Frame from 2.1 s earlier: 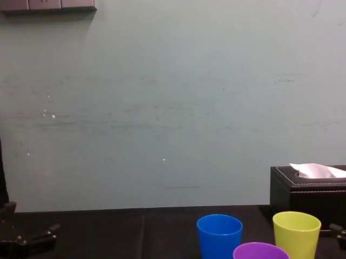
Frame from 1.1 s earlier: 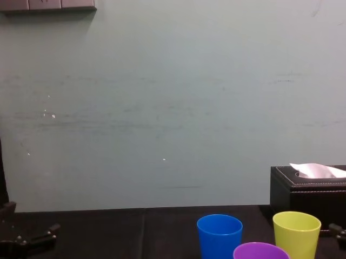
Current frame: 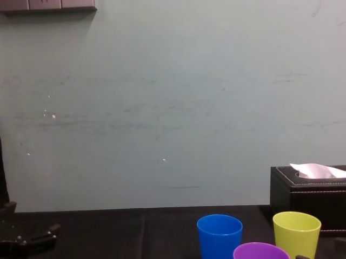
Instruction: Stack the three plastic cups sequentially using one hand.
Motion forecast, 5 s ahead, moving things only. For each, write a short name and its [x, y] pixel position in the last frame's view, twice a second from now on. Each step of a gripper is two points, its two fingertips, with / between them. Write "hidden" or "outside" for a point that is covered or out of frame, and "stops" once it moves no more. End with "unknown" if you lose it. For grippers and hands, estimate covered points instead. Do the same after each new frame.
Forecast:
yellow plastic cup: [296, 243] [296, 243] [296, 243] [294, 236] [287, 217] [281, 197] [263, 195] [245, 193] [227, 190] [221, 194] [221, 202]
right gripper: [298, 258]/[337, 244] [284, 252]/[322, 237] [276, 248]/[311, 233] [274, 239]/[306, 227] [269, 219]/[300, 207] [264, 198]/[294, 188] [247, 195]/[276, 185] [229, 192]/[259, 182] [212, 189]/[241, 179] [207, 194]/[235, 182] [207, 203]/[235, 190]

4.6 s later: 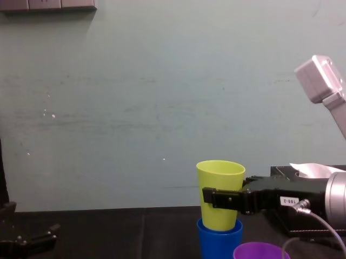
yellow plastic cup: [220, 195] [222, 203] [221, 219] [220, 238] stops
right gripper: [205, 195]/[234, 183] [207, 204]/[236, 191] [206, 207]/[238, 194] [208, 202]/[244, 187] [234, 203]/[265, 189] [285, 227]/[302, 213] [335, 251]/[339, 236] outside outside outside outside

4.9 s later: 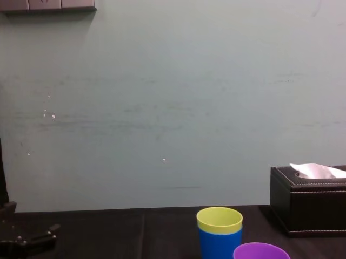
purple plastic cup: [261, 258] [261, 258] [261, 258] [258, 236] [235, 193] [223, 176] [219, 173] [219, 179] [218, 188] [217, 199] [217, 204]
right gripper: outside outside outside [238, 234]/[273, 217] [217, 194]/[251, 180] [205, 177]/[237, 165] [202, 174]/[232, 163] [202, 181]/[232, 169] [201, 190]/[230, 178] [200, 202]/[229, 189] [199, 207]/[229, 193]

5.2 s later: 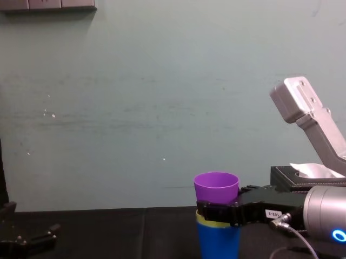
purple plastic cup: [217, 203] [218, 223] [219, 231] stops
right gripper: [199, 207]/[230, 193] [198, 204]/[234, 188] [217, 190]/[255, 176] [257, 206]/[297, 193] [284, 227]/[325, 213] [287, 235]/[327, 220] stops

